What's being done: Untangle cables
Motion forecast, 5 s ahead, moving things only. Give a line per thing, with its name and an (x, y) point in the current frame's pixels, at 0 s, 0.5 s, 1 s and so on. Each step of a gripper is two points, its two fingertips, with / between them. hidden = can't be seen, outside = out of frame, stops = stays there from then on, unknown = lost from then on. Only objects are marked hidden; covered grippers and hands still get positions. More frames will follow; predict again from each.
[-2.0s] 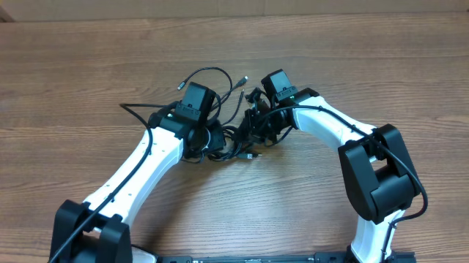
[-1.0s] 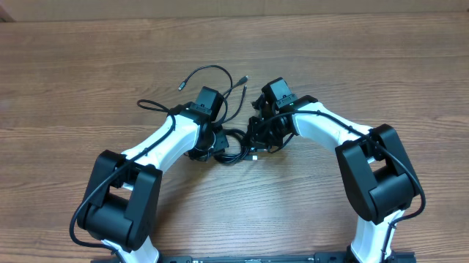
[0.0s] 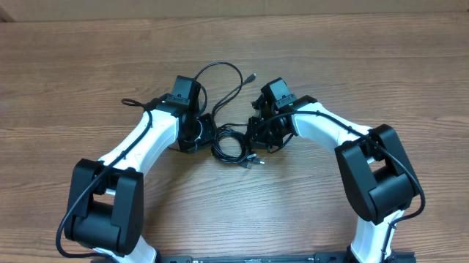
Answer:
robot's left gripper: (214, 142)/(214, 141) (203, 150)/(208, 148) (203, 156)/(210, 153) (207, 159)/(216, 155) (208, 161)/(214, 158) (210, 159)/(213, 158) (208, 152)/(217, 148) (210, 157)/(220, 153) (207, 155)/(216, 151) (213, 153)/(213, 153) (213, 147)/(213, 147)
robot's right gripper: (244, 144)/(246, 145) (243, 144)/(246, 144) (243, 144)/(247, 144) (242, 143)/(247, 145) (241, 151)/(248, 153) (240, 155)/(240, 155) (239, 154)/(239, 154) (239, 153)/(239, 153) (238, 152)/(238, 152) (233, 151)/(243, 153) (237, 152)/(239, 152)

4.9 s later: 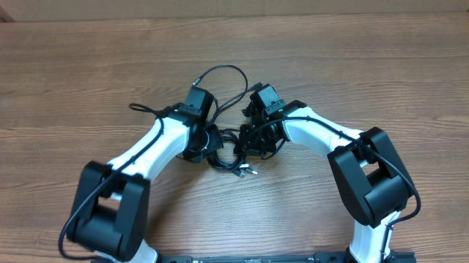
robot's left gripper: (213, 151)/(213, 151) (218, 139)/(218, 139) (204, 140)/(207, 138) (210, 150)/(215, 147) (213, 153)/(214, 153) (213, 148)/(214, 148) (215, 134)/(215, 134) (210, 129)/(210, 129) (186, 142)/(186, 142) (174, 143)/(175, 142) (175, 151)/(186, 146)

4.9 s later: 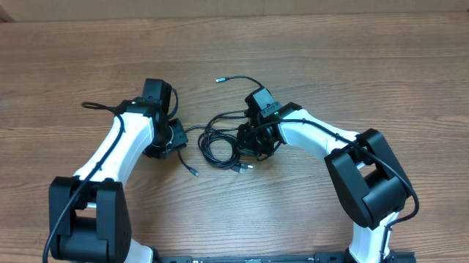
robot's left gripper: (170, 150)/(181, 145) (194, 149)/(202, 146) (214, 157)/(217, 156) (210, 157)/(215, 155) (199, 155)/(206, 152) (204, 152)/(210, 150) (203, 155)/(207, 153) (204, 154)/(207, 153) stops

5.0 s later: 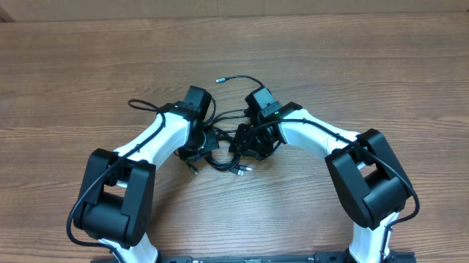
robot's left gripper: (206, 153)/(206, 153) (206, 139)/(206, 139) (208, 124)/(208, 124) (205, 115)/(205, 115) (201, 115)/(202, 115) (173, 137)/(184, 130) (169, 138)/(185, 129) (193, 138)/(208, 131) (195, 135)/(195, 135) (180, 138)/(184, 136) (170, 143)/(185, 137)

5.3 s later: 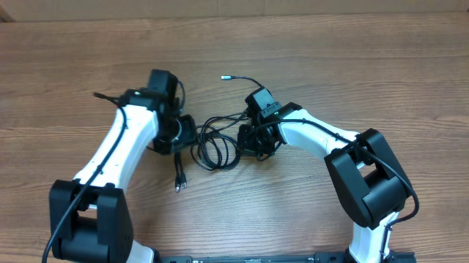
tangled black cables: (218, 140) (219, 138) (218, 137) (218, 137) (218, 137) (218, 134) (217, 113) (234, 106) (232, 127) (229, 131) (213, 127)
robot's left gripper: (181, 148)/(198, 142) (205, 159)/(207, 159) (195, 151)/(196, 151) (191, 145)/(202, 147) (196, 152)/(206, 152) (201, 160)/(202, 160) (207, 115)/(207, 115) (221, 110)/(222, 110) (221, 126)/(222, 126) (210, 127)/(210, 127) (198, 119)/(198, 119)
robot's right gripper: (239, 152)/(240, 153) (239, 152)/(241, 153) (241, 146)/(242, 146) (236, 143)/(251, 145) (235, 143)/(253, 145) (236, 145)/(254, 147) (250, 135)/(257, 137) (261, 122)/(268, 126) (263, 131)/(272, 136) (265, 136)/(275, 141) (236, 144)/(251, 147)

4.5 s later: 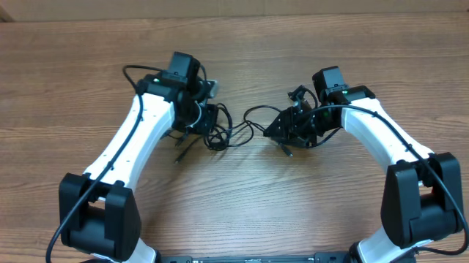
tangled black cables: (229, 131) (213, 127) (204, 126) (205, 131) (206, 137) (203, 139) (201, 135) (206, 129) (215, 123) (221, 122) (226, 121)
robot's left gripper: (210, 127)/(210, 127) (198, 119)/(198, 119) (192, 122)/(192, 122) (195, 122)/(195, 122) (195, 121)/(195, 121) (189, 118)/(189, 118) (188, 123)/(188, 122) (201, 123)/(202, 123) (205, 111)/(205, 111) (203, 108)/(203, 108) (219, 127)/(219, 127)
robot's right gripper: (265, 136)/(275, 141) (236, 144)/(251, 147) (234, 137)/(250, 140) (224, 147)/(241, 148) (222, 148)/(239, 149) (219, 150)/(233, 150) (196, 142)/(223, 137) (225, 108)/(258, 114) (243, 112)/(272, 121) (232, 137)/(251, 140) (242, 127)/(259, 139)

